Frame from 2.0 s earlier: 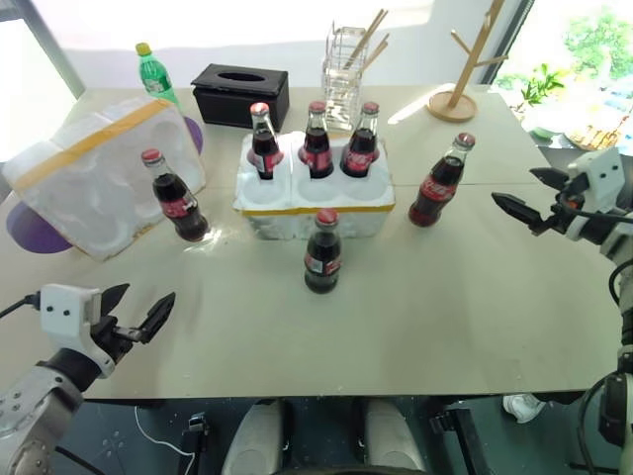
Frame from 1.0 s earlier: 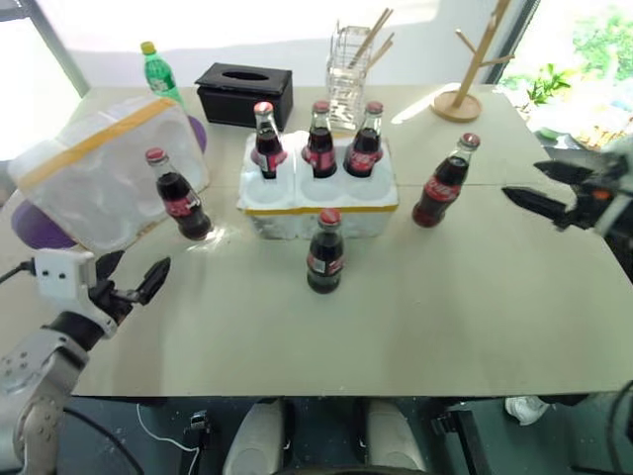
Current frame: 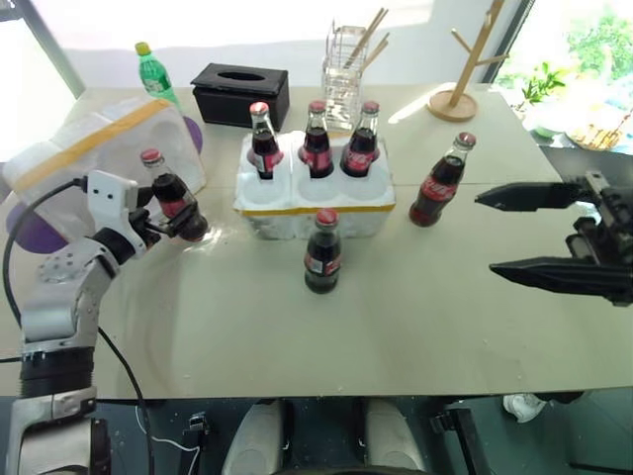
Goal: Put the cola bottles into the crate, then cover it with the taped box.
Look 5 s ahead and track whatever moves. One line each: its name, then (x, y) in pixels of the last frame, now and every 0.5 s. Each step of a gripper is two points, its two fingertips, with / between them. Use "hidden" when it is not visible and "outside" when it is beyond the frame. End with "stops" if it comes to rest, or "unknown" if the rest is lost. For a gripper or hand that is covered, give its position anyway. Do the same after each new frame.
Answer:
glass cola bottle: (176, 199) (176, 199) (177, 199) (219, 163) (252, 151) (261, 174) (262, 181) (258, 182) (255, 182) stops
glass cola bottle: (322, 253) (323, 253) (323, 253) (323, 253) (324, 253) (324, 253) (323, 253) (320, 253) (317, 253) (315, 235) (312, 205)
white foam box with yellow tape: (105, 175) (106, 174) (104, 173) (102, 173) (102, 172) (104, 170) (102, 172) (99, 175) (96, 178) stops
left gripper: (161, 186)/(196, 203) (172, 180)/(201, 200) (174, 182)/(202, 202) (220, 153)/(245, 172) (253, 144)/(277, 163) (256, 160)/(282, 187) (252, 175)/(276, 204) (252, 200)/(270, 238) (253, 225)/(265, 271) (240, 222)/(256, 267) (232, 213)/(252, 256)
right gripper: (474, 200)/(489, 267) (460, 185)/(471, 250) (460, 184)/(467, 244) (458, 187)/(458, 244) (456, 191)/(450, 243) (453, 193)/(439, 241) (424, 207)/(410, 252) (380, 220)/(364, 262) (336, 234)/(319, 271) (318, 221)/(299, 252) (311, 197)/(294, 223)

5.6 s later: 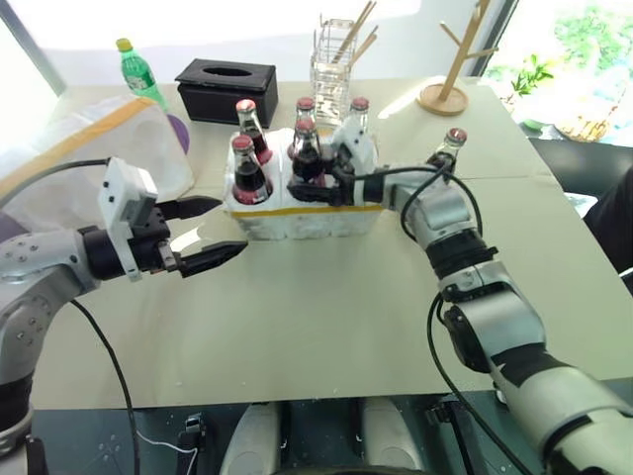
glass cola bottle: (431, 180) (428, 180) (435, 181) (433, 181) (434, 174) (428, 149) (371, 150) (358, 174) stops
left gripper: (223, 202)/(248, 242) (231, 194)/(256, 238) (253, 195)/(277, 237) (266, 190)/(287, 234) (269, 189)/(291, 234) (263, 190)/(286, 233) (263, 188)/(286, 231) (239, 191)/(262, 234) (156, 206)/(185, 249) outside outside
right gripper: (302, 167)/(287, 187) (312, 163)/(288, 193) (420, 175)/(390, 199) (445, 175)/(411, 190) (436, 165)/(408, 179) (422, 146)/(396, 158) (364, 148)/(341, 166) (375, 157)/(352, 179) (438, 141)/(418, 180) (405, 150)/(400, 203) (415, 158)/(409, 213)

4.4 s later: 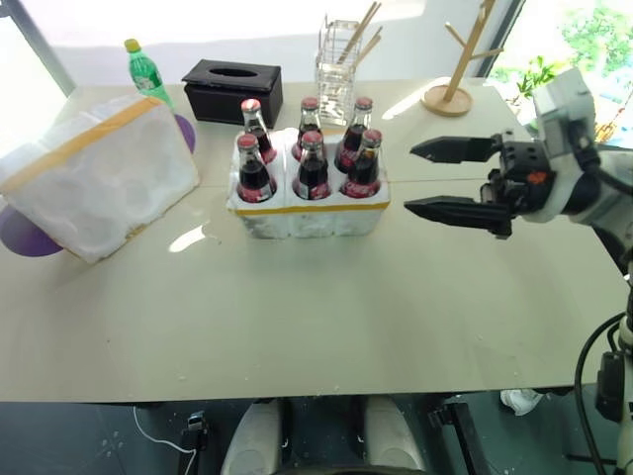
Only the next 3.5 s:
white foam box with yellow tape: (98, 177) (97, 175) (98, 173) (115, 105) (279, 75) (319, 114) (320, 134) (318, 142)
left gripper: outside outside (44, 226)/(51, 240) (75, 161)/(81, 180) (186, 80)/(192, 99) (216, 105)/(223, 127) (216, 137)/(229, 172) (177, 153)/(198, 201)
right gripper: (409, 151)/(404, 205) (413, 156)/(407, 211) (423, 164)/(417, 222) (433, 171)/(425, 225) (452, 170)/(440, 220) (463, 173)/(446, 220) (453, 174)/(437, 218) (447, 181)/(432, 225)

